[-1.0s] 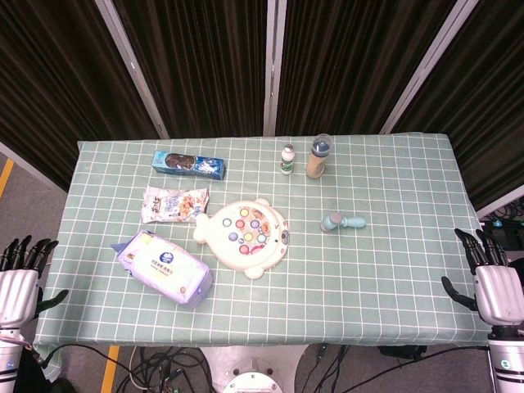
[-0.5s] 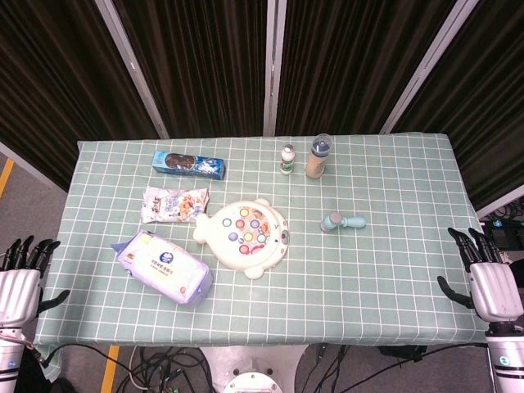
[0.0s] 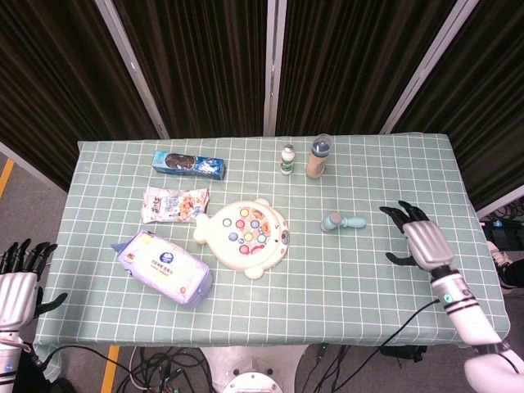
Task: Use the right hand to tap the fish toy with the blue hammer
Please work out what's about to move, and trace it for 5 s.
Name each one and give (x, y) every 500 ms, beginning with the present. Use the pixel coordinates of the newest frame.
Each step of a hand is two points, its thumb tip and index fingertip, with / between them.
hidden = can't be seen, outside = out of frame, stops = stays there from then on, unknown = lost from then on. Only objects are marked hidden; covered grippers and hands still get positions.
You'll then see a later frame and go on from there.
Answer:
blue toy hammer: (341, 222) (341, 222) (341, 222) (341, 222) (339, 220) (323, 223) (287, 228) (273, 227) (262, 230) (251, 227) (247, 226)
left hand: (66, 294)/(56, 245) (66, 294)/(56, 245) (66, 294)/(56, 245) (65, 295)/(55, 245) (64, 295)/(55, 246) (63, 296)/(54, 246) (62, 298)/(52, 249) (61, 298)/(51, 250) (60, 300)/(48, 251) (60, 300)/(47, 251) (57, 302)/(44, 254)
right hand: (386, 254)/(380, 208) (346, 233)/(340, 207) (338, 228)/(336, 212) (338, 226)/(337, 213) (336, 224)/(336, 211) (320, 227)/(317, 213) (286, 233)/(279, 218) (271, 232)/(263, 216) (260, 234)/(251, 219) (250, 231)/(240, 216) (245, 229)/(235, 214)

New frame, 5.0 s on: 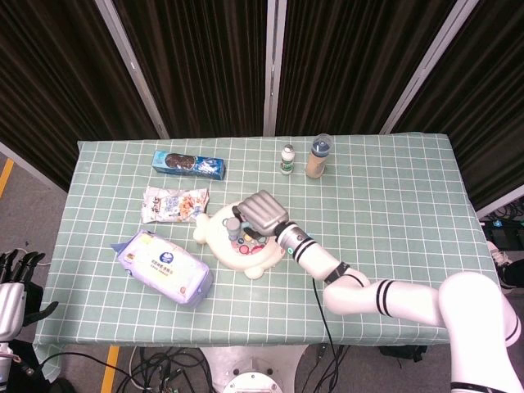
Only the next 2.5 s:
blue toy hammer: (247, 226) (309, 218) (323, 223) stops
left hand: (57, 302)/(44, 254) (62, 300)/(51, 251) (64, 300)/(54, 251) (65, 300)/(54, 251) (64, 298)/(54, 250) (70, 291)/(61, 243)
right hand: (245, 229)/(235, 214) (305, 222)/(300, 207) (319, 227)/(316, 212) (320, 233)/(313, 214) (323, 239)/(309, 203) (396, 240)/(395, 198)

